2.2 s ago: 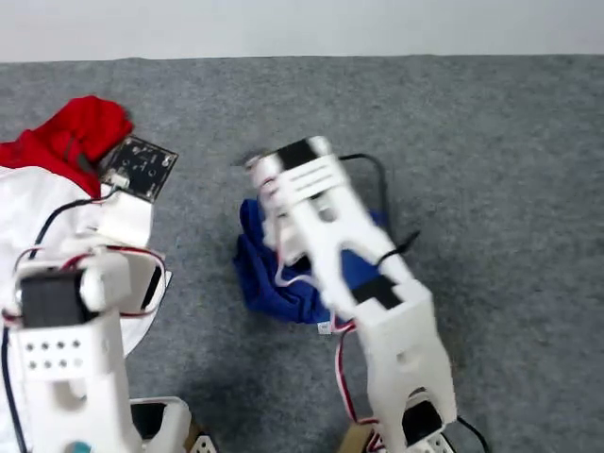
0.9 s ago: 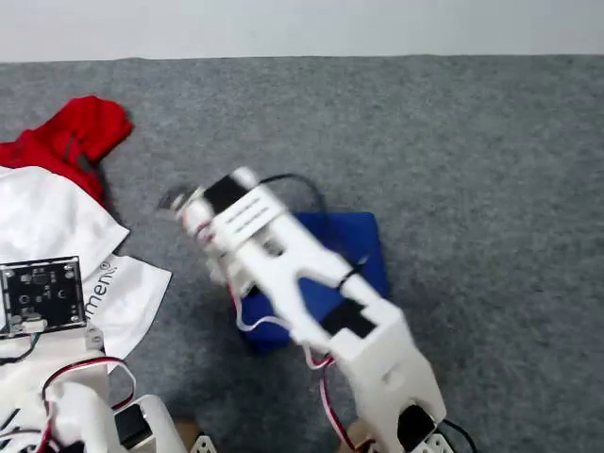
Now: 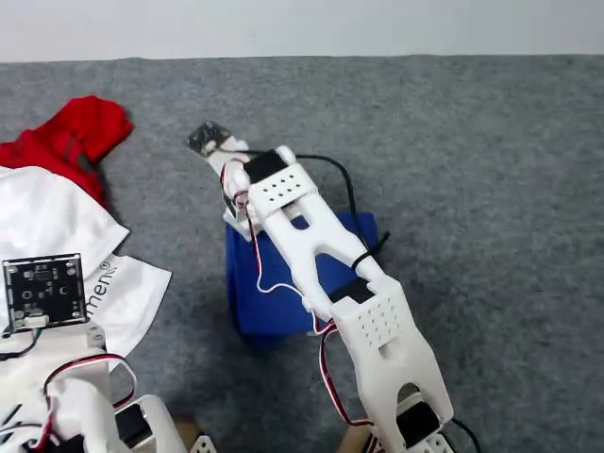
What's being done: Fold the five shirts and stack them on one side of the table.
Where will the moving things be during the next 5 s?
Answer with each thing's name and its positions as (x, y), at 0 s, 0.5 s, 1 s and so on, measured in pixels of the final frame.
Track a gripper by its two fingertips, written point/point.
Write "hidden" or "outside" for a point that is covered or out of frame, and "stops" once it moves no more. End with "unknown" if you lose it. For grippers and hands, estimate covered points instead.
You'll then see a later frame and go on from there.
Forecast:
blue shirt: (304, 275) (304, 275) (304, 275) (304, 275) (309, 275) (315, 269) (319, 256) (318, 236) stops
right gripper: (252, 236)/(260, 229) (288, 248)/(297, 241) (323, 259)/(335, 253) (332, 271)/(366, 258) (338, 278)/(390, 262) (355, 260)/(385, 249) (364, 235)/(375, 228) (358, 210)/(365, 200) (341, 222)/(357, 206) (330, 258)/(351, 241) (329, 294)/(348, 279)

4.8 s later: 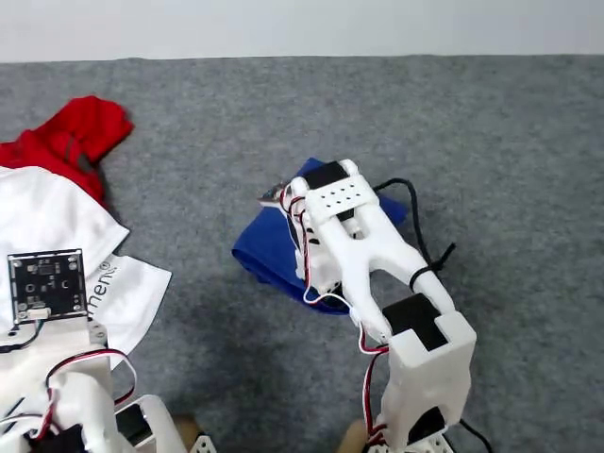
blue shirt: (318, 236) (318, 236) (318, 236) (318, 236) (318, 236) (318, 236) (317, 236) (314, 232) (310, 225) (342, 215) (442, 213)
right gripper: (331, 302)/(352, 286) (327, 282)/(343, 269) (320, 271)/(336, 259) (355, 223)/(374, 218) (346, 226)/(371, 233) (337, 229)/(368, 247) (329, 231)/(363, 256) (329, 231)/(353, 251) (344, 224)/(353, 232) (375, 202)/(383, 210) (475, 197)/(481, 206)

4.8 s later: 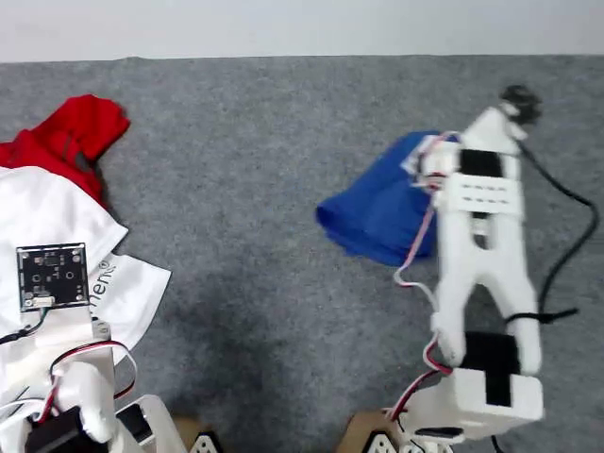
blue shirt: (394, 201) (514, 231) (572, 263) (593, 286) (587, 291) (583, 294) stops
left gripper: (80, 378)/(59, 381) (80, 378)/(59, 381) (80, 378)/(59, 381) (80, 378)/(59, 381) (80, 378)/(59, 381) (80, 378)/(59, 381) (80, 378)/(59, 381) (80, 378)/(59, 381) (88, 379)/(66, 381) (93, 360)/(68, 360) (96, 311)/(64, 308)
right gripper: (424, 184)/(431, 193) (552, 216)/(556, 226) (602, 275)/(602, 284) outside outside (588, 287)/(598, 312) (571, 283)/(586, 314) (547, 278)/(569, 312) (517, 281)/(547, 305) (496, 288)/(532, 305) (490, 303)/(526, 317)

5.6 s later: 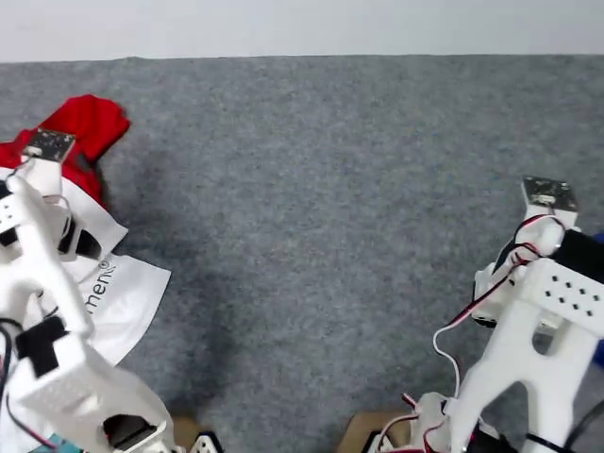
white shirt with black logo: (62, 291) (65, 291) (90, 273) (133, 240) (209, 214) (221, 255) (214, 266) stops
left gripper: (98, 253)/(59, 245) (92, 245)/(77, 242) (112, 216)/(102, 214) (147, 181)/(137, 179) (185, 179)/(174, 176) (188, 242)/(155, 233) (118, 265)/(75, 264) (81, 287)/(41, 291) (56, 311)/(21, 320) (42, 326)/(9, 338) (42, 326)/(9, 338)
right gripper: (482, 321)/(518, 332) (482, 321)/(518, 332) (482, 321)/(518, 332) (482, 321)/(518, 332) (481, 321)/(517, 332) (446, 315)/(477, 313) (402, 310)/(425, 297) (340, 308)/(361, 290) (275, 306)/(295, 285) (226, 304)/(246, 279) (215, 308)/(236, 282)

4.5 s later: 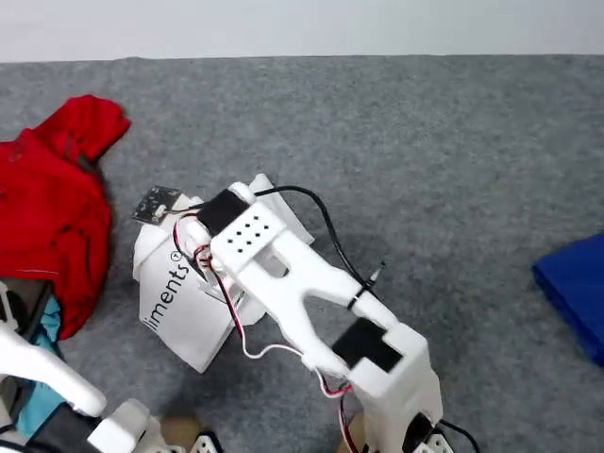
white shirt with black logo: (213, 266) (213, 266) (213, 266) (207, 267) (192, 265) (254, 266) (273, 273) (292, 280) stops
left gripper: (42, 326)/(9, 338) (42, 326)/(9, 338) (42, 326)/(9, 338) (42, 326)/(9, 338) (43, 321)/(9, 333) (72, 280)/(32, 288) (107, 269)/(68, 269) (140, 257)/(101, 251) (81, 248)/(42, 252) (80, 247)/(42, 251) (111, 255)/(72, 256)
right gripper: (226, 304)/(246, 279) (215, 308)/(236, 282) (214, 317)/(237, 284) (205, 301)/(217, 286) (238, 266)/(243, 256) (348, 268)/(356, 260) (359, 275)/(368, 263) (365, 279)/(377, 264) (344, 216)/(358, 203) (292, 231)/(303, 222) (308, 206)/(322, 193)

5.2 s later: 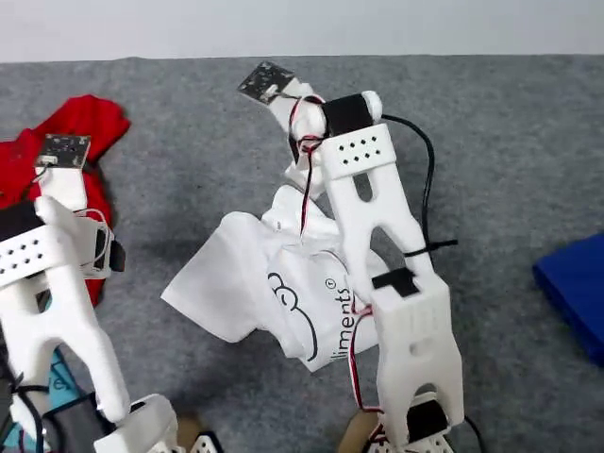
white shirt with black logo: (290, 282) (290, 282) (290, 282) (281, 284) (269, 289) (262, 293) (261, 293) (261, 293) (264, 291) (272, 286) (293, 290)
left gripper: (124, 259)/(84, 258) (123, 262)/(83, 261) (115, 277)/(75, 276) (89, 289)/(51, 293) (65, 300)/(28, 310) (54, 306)/(18, 318) (66, 304)/(29, 314) (82, 303)/(43, 310) (83, 302)/(45, 308) (87, 299)/(48, 305) (114, 288)/(75, 287)
right gripper: (314, 196)/(329, 182) (333, 247)/(354, 232) (341, 247)/(352, 238) (288, 233)/(296, 225) (229, 259)/(234, 248) (228, 279)/(234, 263) (279, 291)/(289, 268) (305, 315)/(317, 292) (320, 300)/(333, 281) (357, 282)/(363, 269) (396, 301)/(408, 280)

